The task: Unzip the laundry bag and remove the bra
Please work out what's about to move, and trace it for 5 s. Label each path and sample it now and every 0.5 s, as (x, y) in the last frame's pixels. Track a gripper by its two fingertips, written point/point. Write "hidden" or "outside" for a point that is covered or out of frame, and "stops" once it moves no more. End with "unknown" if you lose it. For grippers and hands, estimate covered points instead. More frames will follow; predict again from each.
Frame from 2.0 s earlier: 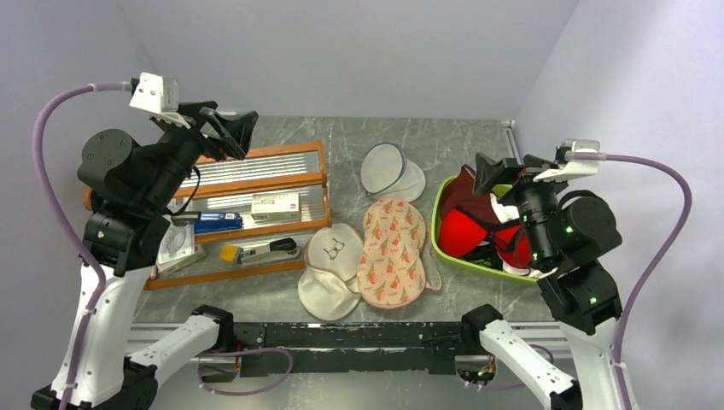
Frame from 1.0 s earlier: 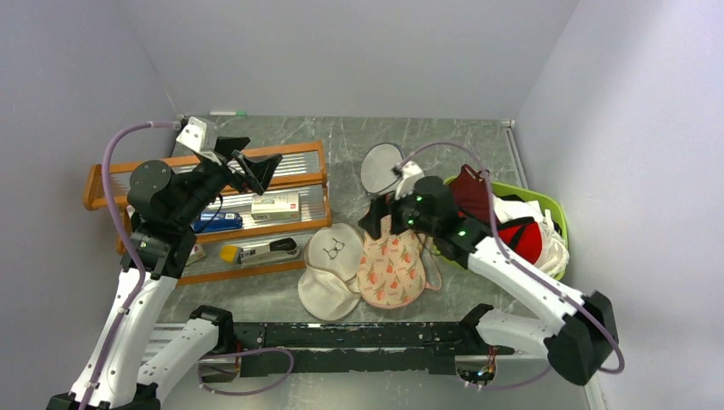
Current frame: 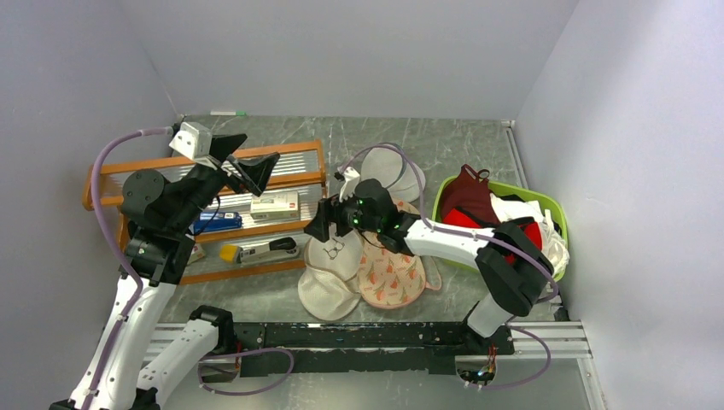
peach floral laundry bag: (393, 253) (393, 253) (393, 253) (393, 253) (393, 253) (386, 251) (367, 247) (344, 241) (343, 241) (343, 243) (343, 248)
cream laundry bag: (330, 272) (330, 273) (330, 274) (330, 274) (330, 274) (323, 273) (305, 269) (286, 268) stops
wooden tiered rack: (216, 213) (208, 200) (201, 189) (199, 183) stops
small white box: (275, 206) (266, 187) (259, 172) (256, 163) (256, 163) (256, 163) hidden hidden hidden (256, 163) (256, 163)
blue stapler: (207, 222) (202, 209) (199, 202) hidden hidden hidden (197, 193) stops
grey and black stapler: (269, 250) (263, 233) (259, 219) (258, 212) stops
small yellow and grey block: (231, 254) (226, 241) (223, 231) (224, 227) (224, 227) (224, 227) (224, 227) hidden hidden hidden (224, 227)
small off-white carton: (180, 261) hidden hidden hidden hidden hidden hidden hidden hidden (173, 246) (173, 246)
robot's left gripper: (246, 135)/(277, 153) (248, 136)/(278, 154) (253, 136)/(282, 154) (255, 137)/(284, 154) (267, 139)/(293, 156) (311, 157)/(332, 178) (334, 118)/(355, 145) (298, 124)/(327, 149) (324, 133)/(352, 150) (363, 191)/(388, 208) (360, 212)/(377, 223)
robot's right gripper: (305, 228)/(325, 218) (291, 209)/(312, 200) (296, 180)/(317, 175) (314, 174)/(341, 168) (371, 214)/(401, 206) (371, 257)/(400, 249) (333, 272)/(360, 263) (309, 246)/(333, 234) (389, 204)/(421, 205) (429, 203)/(462, 210) (443, 209)/(475, 217)

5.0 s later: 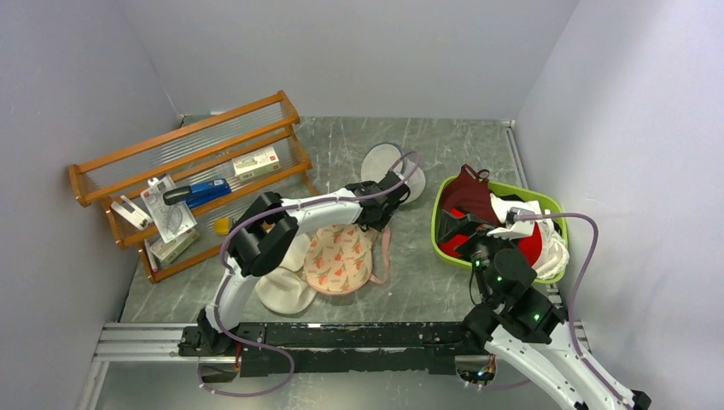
peach floral laundry bag: (343, 248) (343, 240) (344, 231) (347, 229) (350, 239) (362, 205) (368, 220) (365, 224) (365, 226) (369, 225) (365, 214)
robot's left gripper: (361, 212)/(376, 223) (371, 203)/(371, 203) (370, 191)/(370, 191) (370, 188)/(370, 188) (363, 195)/(363, 195) (353, 183)/(383, 196) (360, 204)/(371, 235) (359, 237)/(356, 264) (362, 249)/(356, 274) (358, 251)/(358, 251) (367, 226)/(367, 226)
robot's right gripper: (443, 210)/(475, 217) (432, 213)/(465, 219) (409, 215)/(443, 217) (356, 261)/(378, 247) (348, 278)/(366, 271) (373, 237)/(374, 236) (393, 227)/(393, 227) (393, 237)/(394, 237) (392, 238)/(393, 238) (391, 233)/(394, 233) (409, 210)/(431, 209)

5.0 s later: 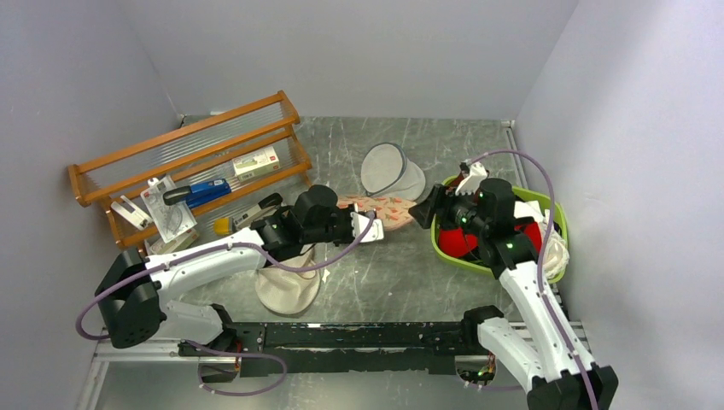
robot's left gripper: (368, 224)/(368, 224) (373, 221)/(373, 221) (374, 223)/(374, 223) (376, 222)/(376, 222) (377, 222)/(377, 222) (378, 221)/(378, 221) (378, 221)/(378, 221) (378, 221)/(378, 221) (379, 219)/(379, 219) (374, 218)/(377, 235) (389, 214)/(396, 238)
robot's right gripper: (410, 209)/(433, 208) (408, 224)/(419, 220) (378, 241)/(384, 239) (378, 224)/(385, 224) (385, 222)/(388, 222) (387, 221)/(394, 222) (388, 222)/(392, 222) (390, 222)/(391, 222) (408, 215)/(409, 215) (414, 215)/(415, 215) (400, 225)/(401, 224)

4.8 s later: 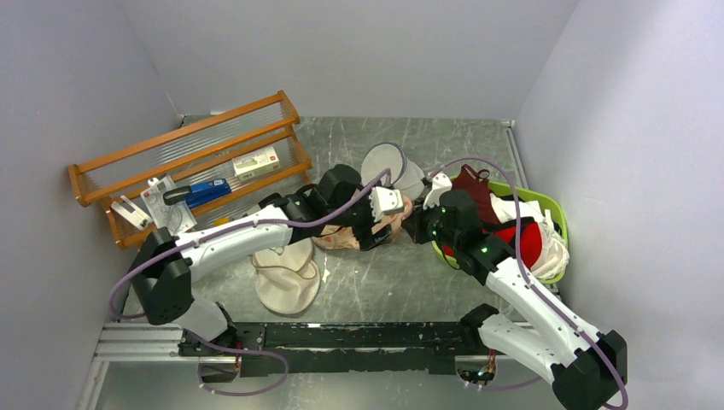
peach floral laundry bag: (361, 223) (360, 227) (354, 229) (351, 233) (349, 241) (350, 243) (349, 249) (349, 251) (354, 252) stops
robot's left gripper: (383, 212)/(390, 241) (392, 229)/(394, 235) (387, 242)/(387, 242) (367, 266)/(369, 270) (372, 259)/(385, 276) (383, 256)/(385, 258) (372, 268)/(372, 268) (361, 286)/(361, 287) (371, 261)/(390, 283) (372, 260)/(382, 269) (365, 268)/(365, 268)
robot's right gripper: (402, 222)/(403, 222) (399, 226)/(399, 226) (404, 234)/(404, 234) (402, 246)/(403, 246) (391, 251)/(391, 250) (386, 256)/(387, 255) (388, 255)/(389, 255) (384, 252)/(385, 252) (381, 251)/(382, 251) (382, 253)/(382, 253) (387, 252)/(388, 252)

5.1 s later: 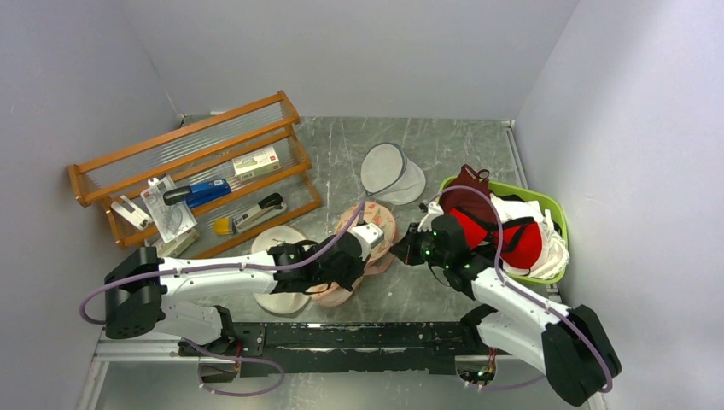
peach floral laundry bag: (355, 254) (355, 253) (351, 269) (349, 270) (344, 272) (350, 259) (355, 246) (352, 247) (350, 245) (349, 246) (353, 251)
robot's left gripper: (361, 272)/(361, 272) (354, 276)/(357, 279) (370, 251)/(388, 270) (379, 246)/(388, 256) (375, 250)/(375, 250) (377, 255)/(377, 255) (369, 254)/(377, 266) (381, 247)/(397, 269) (390, 250)/(392, 253) (373, 253)/(373, 253) (371, 262)/(371, 262)
robot's right gripper: (391, 248)/(392, 248) (400, 225)/(400, 225) (392, 239)/(393, 239) (392, 243)/(392, 242) (397, 235)/(398, 235) (413, 225)/(413, 225) (412, 227)/(412, 227) (406, 240)/(407, 240) (406, 244)/(406, 243) (405, 239)/(405, 239) (401, 237)/(401, 237)

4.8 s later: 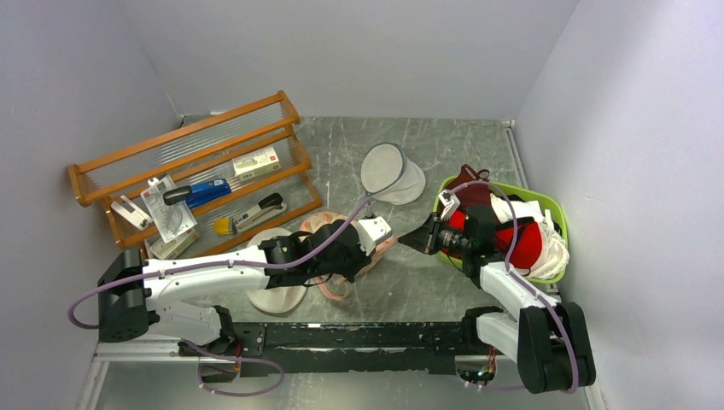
peach floral laundry bag: (347, 249) (365, 256) (369, 257) (369, 257) (369, 257) (368, 256) (368, 251) (370, 241) stops
robot's left gripper: (370, 260)/(370, 260) (368, 250)/(384, 274) (344, 157)/(372, 184) (291, 155)/(326, 179) (283, 155)/(319, 178) (286, 155)/(321, 179) (289, 156)/(324, 179) stops
robot's right gripper: (400, 238)/(400, 238) (408, 230)/(411, 230) (404, 231)/(420, 229) (349, 260)/(372, 243) (351, 278)/(370, 253) (360, 268)/(365, 261) (374, 231)/(374, 231) (400, 194)/(401, 194) (399, 188)/(425, 182) (358, 226)/(385, 217) (350, 234)/(376, 230)

